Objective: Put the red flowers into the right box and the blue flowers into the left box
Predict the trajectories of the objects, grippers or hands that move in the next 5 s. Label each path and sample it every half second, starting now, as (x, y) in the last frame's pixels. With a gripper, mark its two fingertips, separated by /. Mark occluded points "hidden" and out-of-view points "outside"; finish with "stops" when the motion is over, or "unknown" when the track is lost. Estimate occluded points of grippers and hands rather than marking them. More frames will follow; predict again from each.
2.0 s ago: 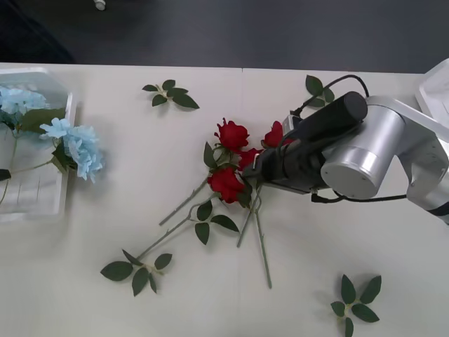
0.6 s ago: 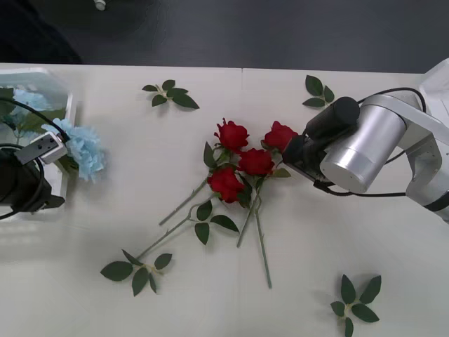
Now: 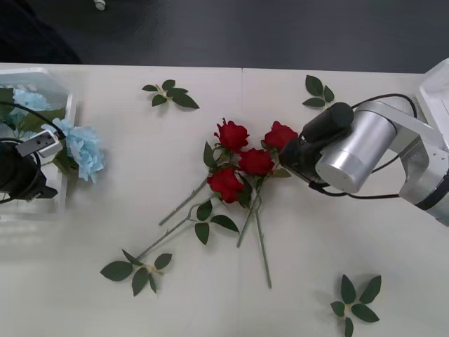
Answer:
large blue hydrangea: (60, 153) (60, 154) (65, 159) (57, 145) (41, 118) (16, 114) (2, 112) hidden (14, 132) (19, 140) (24, 160)
white plastic box: (32, 145) (32, 145) (32, 145) (31, 147) (31, 147) (31, 147) (31, 149) (30, 153) (29, 159) stops
robot's left gripper: (54, 191)/(33, 162) (67, 191)/(45, 163) (65, 185)/(55, 173) (54, 171)/(53, 171) (35, 138)/(35, 137) outside outside outside (10, 152)/outside outside (15, 186)/outside
robot's right gripper: (294, 167)/(294, 168) (281, 165)/(281, 165) (276, 163)/(276, 163) (264, 155)/(272, 160) (251, 150)/(277, 168) (262, 153)/(288, 170) (262, 155)/(289, 171) (263, 155)/(290, 170) (275, 158)/(302, 176) (270, 156)/(297, 175) (267, 156)/(293, 174)

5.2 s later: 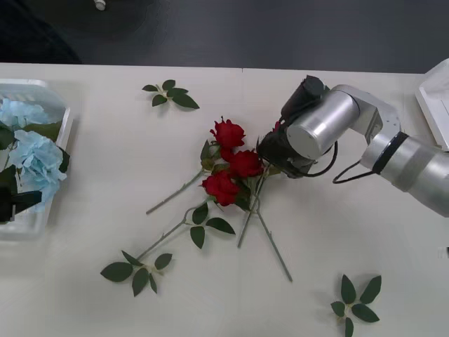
red rose with short stem: (266, 176) (266, 176) (266, 176) (269, 172) (282, 150) (309, 109) (350, 102) (393, 92) hidden hidden hidden
large red rose with dark leaves: (195, 213) (195, 213) (195, 213) (195, 213) (195, 213) (195, 213) (195, 214) (202, 206) (188, 179) (157, 143) (151, 127)
red rose with bent stem: (258, 207) (259, 206) (260, 206) (260, 206) (263, 203) (269, 197) stops
robot's left gripper: (38, 195)/outside (94, 204)/(60, 182) (141, 213)/(112, 184) (172, 226)/(150, 196) (185, 224)/(166, 194) (200, 228)/(181, 199) (197, 221)/(187, 206) (199, 211)/(199, 211) (188, 183)/(188, 183) (141, 151)/(141, 151) (137, 134)/(137, 134)
robot's right gripper: (260, 154)/(286, 173) (255, 150)/(281, 169) (262, 157)/(286, 174) (273, 166)/(273, 166) (282, 137)/(282, 137) (315, 96)/(316, 96) (357, 87)/(358, 87) (393, 82)/(394, 82) (448, 68)/(448, 68) outside outside

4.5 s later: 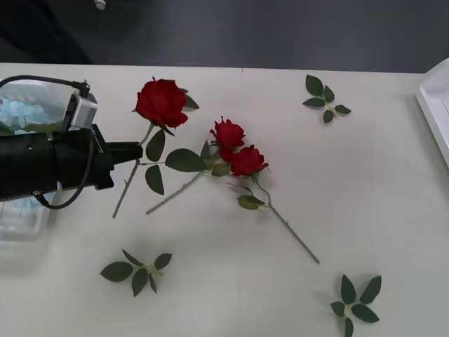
large red rose with dark leaves: (157, 143) (151, 127) (145, 112) (195, 144) (238, 165) (264, 166) (270, 143) (273, 119) (274, 108) (273, 106) (279, 110)
robot's left gripper: (141, 151)/(141, 151) (137, 134)/(137, 134) (137, 130)/(137, 130) (186, 158)/(187, 157) (221, 178)/(222, 177) (242, 178)/(242, 177) (247, 158)/(247, 157) (250, 136)/(250, 135) (249, 129)/(249, 129) (249, 129)/(249, 129) (256, 135)/(256, 134)
robot's right gripper: outside outside outside outside outside outside outside (366, 110)/(393, 111) (270, 157)/(289, 142) (311, 185)/(321, 161) (267, 192)/(276, 168)

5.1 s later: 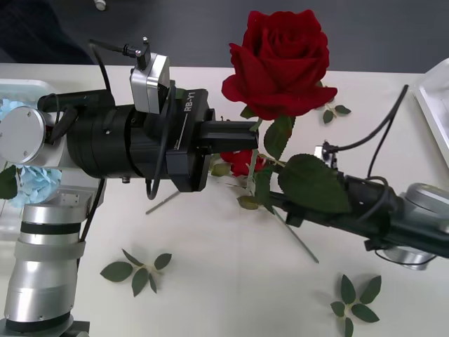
large red rose with dark leaves: (279, 110) (279, 111) (279, 111) (279, 110) (279, 110) (279, 113) (275, 105) (303, 83) (375, 55) hidden hidden
robot's left gripper: (256, 135)/(256, 134) (256, 135)/(256, 134) (256, 135)/(256, 134) (256, 135)/(256, 134) (256, 135)/(256, 134) (256, 135)/(256, 134) (255, 146)/(257, 124) (253, 170)/(258, 105) (250, 176)/(254, 114) (218, 158)/(205, 120) (179, 142)/(152, 125)
robot's right gripper: (253, 187)/(262, 163) (237, 179)/(246, 155) (263, 209)/(267, 181) (268, 200)/(272, 171) (234, 190)/(239, 162) (224, 172)/(225, 170) (230, 163)/(231, 162) (240, 159)/(241, 158) (289, 144)/(290, 144) (348, 91)/(348, 91) (375, 46)/(375, 45)

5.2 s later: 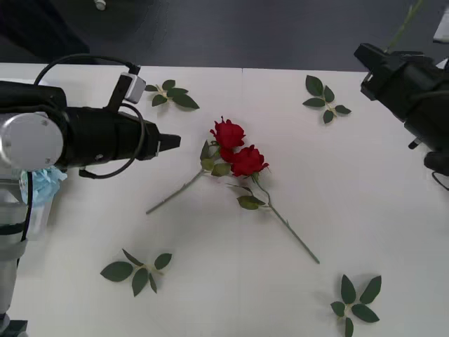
red rose with drooping petal: (204, 164) (204, 164) (204, 164) (204, 164) (204, 164) (204, 164) (204, 163) (203, 160) (204, 154) (184, 151) (181, 167)
robot's left gripper: (177, 140)/(146, 128) (206, 152)/(171, 141) (216, 160)/(182, 149) (211, 169)/(179, 157) (214, 180)/(184, 162) (213, 178)/(185, 160) (210, 172)/(197, 164) (202, 168)/(202, 167) (206, 158)/(206, 157) (193, 148)/(193, 148) (191, 160)/(179, 152)
robot's right gripper: (361, 47)/(362, 47) (352, 72)/(352, 72) (410, 88)/(411, 89) outside outside outside outside outside outside (403, 157)/(427, 143) (330, 177)/(347, 161)

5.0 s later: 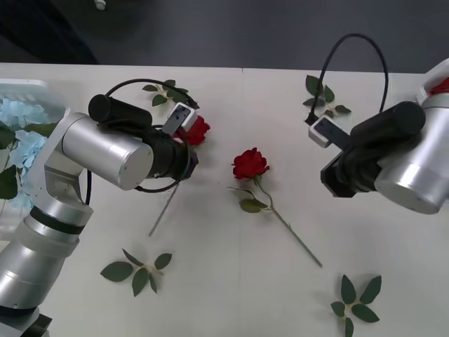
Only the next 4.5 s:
red rose with drooping petal: (181, 167) (191, 174) (195, 177) (195, 177) (195, 177) (194, 177) (197, 171) (201, 153) (197, 131) (193, 109)
red rose with bent stem: (270, 201) (270, 201) (270, 201) (271, 201) (272, 201) (272, 201) (273, 200) (281, 182) (297, 140) (314, 98)
robot's left gripper: (191, 160)/(179, 152) (195, 165)/(167, 148) (211, 175)/(182, 160) (211, 173)/(183, 159) (212, 170)/(184, 156) (211, 167)/(194, 159) (203, 164)/(203, 163) (210, 132)/(210, 132) (205, 104)/(205, 104) (203, 104)/(203, 104)
robot's right gripper: (330, 177)/(347, 161) (291, 192)/(308, 178) (270, 196)/(287, 185) (257, 208)/(282, 189) (261, 219)/(287, 199) (269, 228)/(294, 208) (284, 229)/(305, 214) (296, 222)/(296, 222) (305, 183)/(305, 182) (328, 133)/(328, 133)

